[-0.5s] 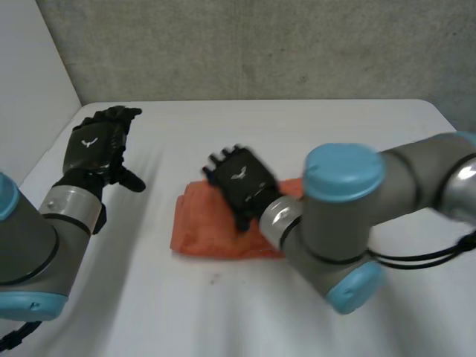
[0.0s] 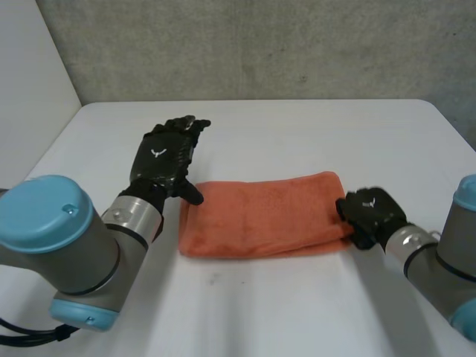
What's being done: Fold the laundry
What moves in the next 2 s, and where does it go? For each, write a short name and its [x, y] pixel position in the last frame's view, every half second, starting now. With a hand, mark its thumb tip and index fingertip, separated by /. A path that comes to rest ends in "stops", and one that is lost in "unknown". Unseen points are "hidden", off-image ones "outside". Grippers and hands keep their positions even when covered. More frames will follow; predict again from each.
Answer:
orange towel: [263, 217] [216, 222] [219, 223] stops
left robot hand: [199, 200]/[208, 123] [155, 180]/[151, 97] [190, 219]/[195, 149] [171, 198]/[168, 126] [126, 88]/[97, 0]
right robot hand: [352, 239]/[341, 212] [183, 266]/[158, 242] [243, 215]/[222, 154] [279, 184]/[265, 118] [382, 112]/[386, 23]

